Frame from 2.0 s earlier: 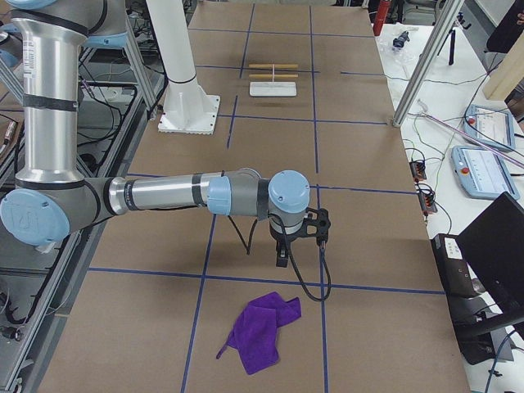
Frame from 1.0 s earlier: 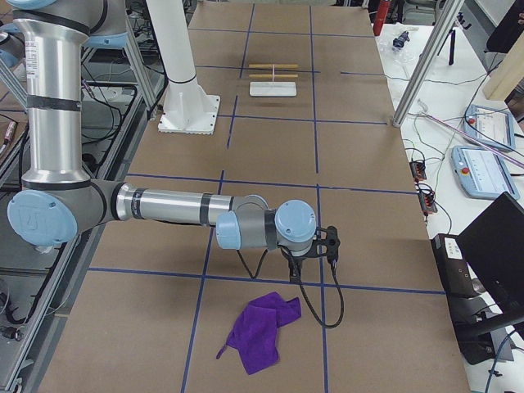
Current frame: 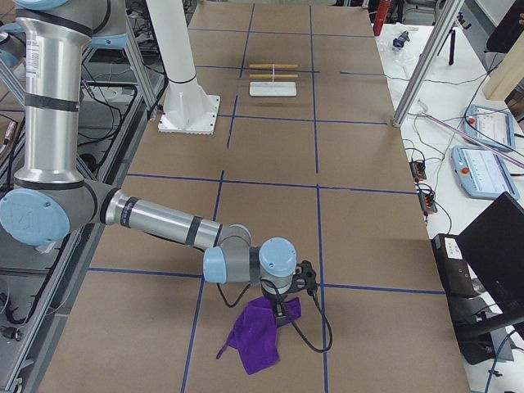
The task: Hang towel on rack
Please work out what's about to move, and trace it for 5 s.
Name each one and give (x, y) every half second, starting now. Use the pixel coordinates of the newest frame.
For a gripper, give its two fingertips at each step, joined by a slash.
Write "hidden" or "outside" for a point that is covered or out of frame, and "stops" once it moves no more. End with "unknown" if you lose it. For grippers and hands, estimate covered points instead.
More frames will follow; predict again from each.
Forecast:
purple towel: (260, 330) (260, 330) (260, 330) (260, 330) (261, 330) (263, 330) (280, 315) (316, 268) (355, 208) (337, 145) (320, 89)
robot's left gripper: outside outside outside outside outside outside outside outside outside (325, 4)/(326, 6) (321, 26)/(326, 20)
robot's right gripper: (273, 286)/(278, 315) (262, 299)/(269, 327) (257, 300)/(263, 328) (255, 305)/(261, 333) (256, 310)/(261, 331) (261, 316)/(261, 319) (275, 306)/(276, 308) (314, 280)/(315, 283) (353, 199)/(354, 201) (340, 126)/(341, 128) (314, 82)/(315, 83)

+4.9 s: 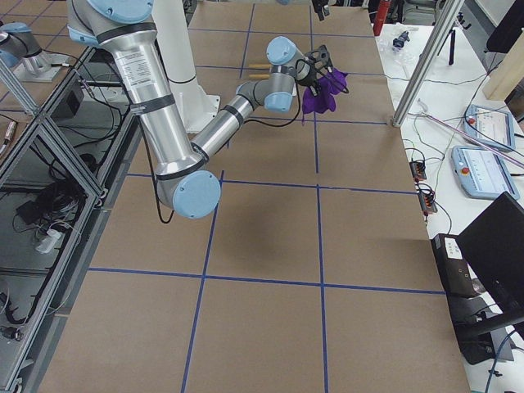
purple towel: (323, 91) (306, 78) (291, 65) (290, 65) (290, 65) (292, 67) (295, 70) (298, 69) (300, 65) (293, 68) (284, 72)
robot's left gripper: (323, 21)/(327, 16) (315, 40)/(322, 32) (306, 46)/(315, 37) (300, 55)/(310, 45) (300, 56)/(308, 49) (304, 54)/(304, 54) (303, 53)/(303, 53) (303, 53)/(303, 53) (305, 49)/(305, 49) (304, 49)/(305, 48) (295, 56)/(295, 56)
robot's right gripper: (319, 87)/(319, 89) (294, 64)/(295, 65) (286, 62)/(287, 63) (285, 62)/(286, 63) (285, 61)/(286, 63) (285, 61)/(286, 62) (283, 56)/(286, 63) (276, 63)/(286, 81) (277, 91)/(285, 109) (289, 118)/(297, 137) (294, 152)/(302, 170)

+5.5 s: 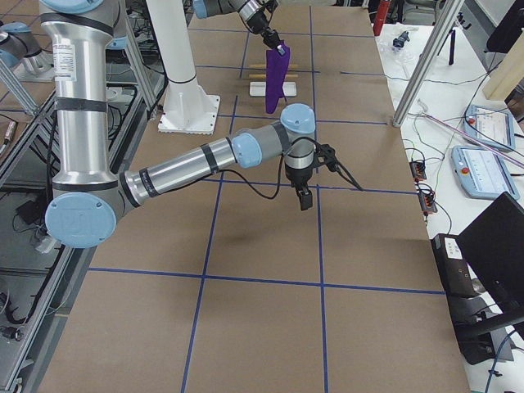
robot's left gripper: (284, 54)/(284, 54) (280, 47)/(280, 47) (279, 46)/(280, 46) (281, 48)/(281, 48) (280, 49)/(283, 52) (283, 39)/(286, 48) (277, 40)/(279, 50) (295, 20)/(294, 29) outside/(314, 1) outside outside
robot's right gripper: (295, 190)/(304, 211) (291, 212)/(299, 235) (289, 218)/(296, 243) (289, 222)/(295, 247) (288, 224)/(294, 248) (287, 229)/(292, 255) (284, 232)/(288, 259) (285, 231)/(289, 257) (284, 235)/(286, 263) (284, 250)/(285, 280) (284, 249)/(285, 280)

